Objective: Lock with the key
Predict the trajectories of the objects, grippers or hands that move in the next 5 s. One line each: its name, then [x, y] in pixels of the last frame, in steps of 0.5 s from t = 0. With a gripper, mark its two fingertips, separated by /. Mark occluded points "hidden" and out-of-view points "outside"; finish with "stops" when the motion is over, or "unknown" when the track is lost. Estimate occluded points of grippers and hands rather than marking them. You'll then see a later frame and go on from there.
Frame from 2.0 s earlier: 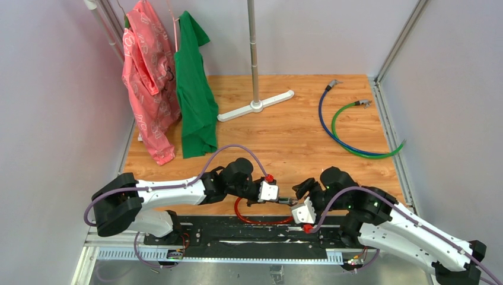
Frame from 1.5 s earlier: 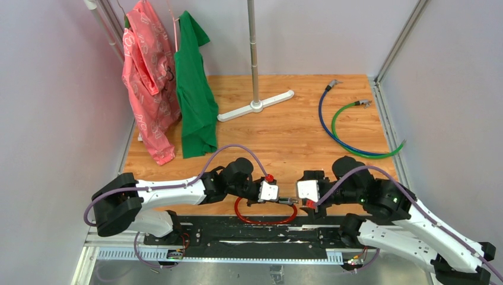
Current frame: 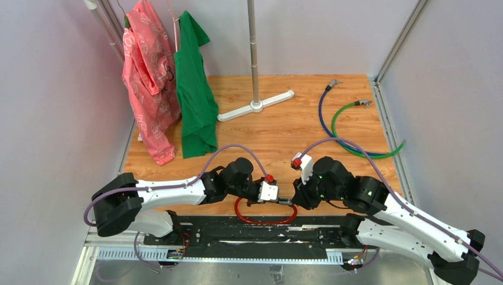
robot's right gripper: [292, 201]/[295, 197] [293, 200]/[295, 198] [294, 200]/[295, 197] [293, 199]/[295, 197] [294, 198]/[296, 196] [296, 191]/[303, 188] [291, 204]/[299, 206] [289, 202]/[295, 204] [290, 201]/[297, 203] stops

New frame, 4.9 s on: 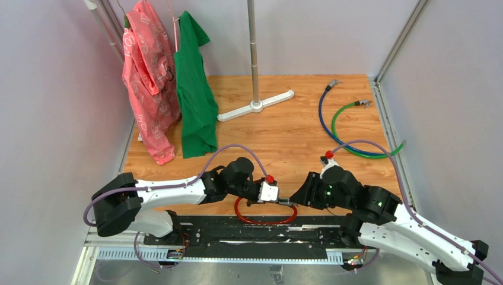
robot's right gripper: [291, 198]/[298, 200] [289, 200]/[296, 202] [291, 201]/[296, 202] [293, 201]/[299, 202] [295, 205]/[302, 206] [299, 203]/[310, 204] [303, 201]/[314, 201] [299, 194]/[306, 189] [293, 201]/[300, 195] [293, 202]/[295, 200] [292, 200]/[292, 200]

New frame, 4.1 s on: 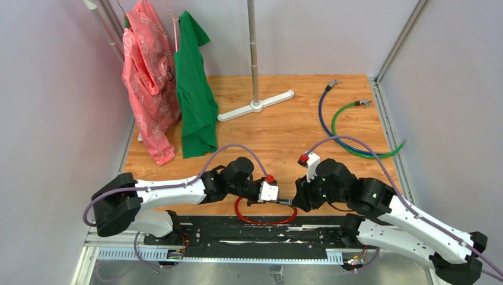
robot's left gripper: [275, 201]/[275, 202] [275, 202]/[275, 202] [274, 202]/[274, 202] [274, 201]/[274, 201] [274, 200]/[274, 201] [275, 200]/[275, 201] [277, 197]/[274, 215] [279, 189]/[280, 213] [285, 194]/[285, 211] [287, 194]/[288, 208] [288, 197]/[288, 202]

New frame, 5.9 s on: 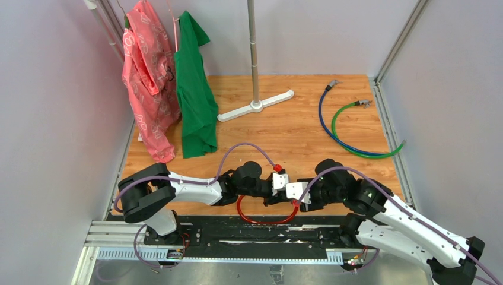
robot's right gripper: [302, 201]/[300, 188] [300, 195]/[300, 188] [297, 193]/[297, 187] [300, 195]/[299, 191] [300, 195]/[300, 192] [300, 193]/[300, 193] [303, 192]/[303, 192] [305, 193]/[305, 193] [308, 194]/[308, 194] [323, 200]/[323, 200] [328, 195]/[328, 195]

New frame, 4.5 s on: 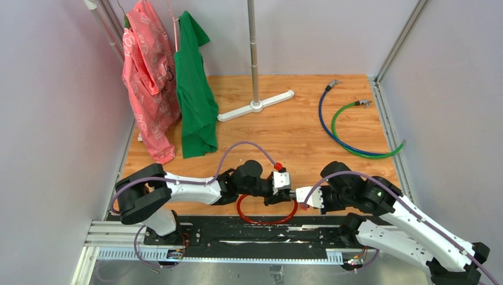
red cable lock: [267, 208] [267, 208] [267, 208] [266, 208] [266, 207] [265, 205] [264, 183] [260, 169] [255, 169] [249, 168] [249, 168]
small silver keys: hidden [299, 194] [313, 142] [294, 125] [293, 132] stops
robot's left gripper: [291, 195]/[291, 200] [291, 195]/[291, 200] [290, 195]/[291, 200] [289, 195]/[290, 200] [289, 194]/[289, 199] [287, 190]/[287, 195] [281, 177]/[281, 182] [264, 141]/[266, 144] [247, 136]/[263, 141] [242, 131]/[255, 146] [237, 148]/[249, 163]
robot's right gripper: [323, 200]/[323, 200] [328, 195]/[328, 195] [313, 138]/[313, 138] [292, 122]/[292, 122] [292, 129]/[297, 130] [296, 121]/[311, 121] [304, 122]/[319, 120] [305, 122]/[321, 120] [311, 129]/[327, 127] [322, 117]/[334, 116] [323, 131]/[332, 128]

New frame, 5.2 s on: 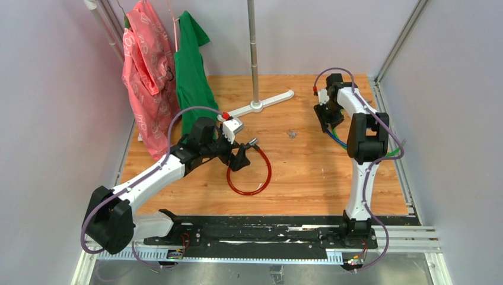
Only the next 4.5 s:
blue cable lock: [346, 125] [345, 126] [326, 139] [307, 151] [293, 161] [288, 164] [284, 166] [281, 167] [277, 170] [275, 171]
green cable lock: [363, 133] [363, 133] [361, 136] [358, 140] stops
robot's left gripper: [237, 147]/[250, 162] [238, 146]/[252, 160] [244, 144]/[256, 153] [256, 149]/[270, 150] [257, 157]/[271, 153] [261, 152]/[271, 149] [263, 147]/[264, 147] [254, 155]/[255, 155] stops
robot's right gripper: [324, 131]/[332, 129] [326, 136]/[326, 136] [324, 133]/[324, 133] [282, 156]/[282, 156] [275, 166]/[275, 166] [269, 182]/[270, 181] [274, 181]/[281, 172] [314, 179]/[328, 185] [312, 181]/[326, 189] [313, 182]/[317, 183]

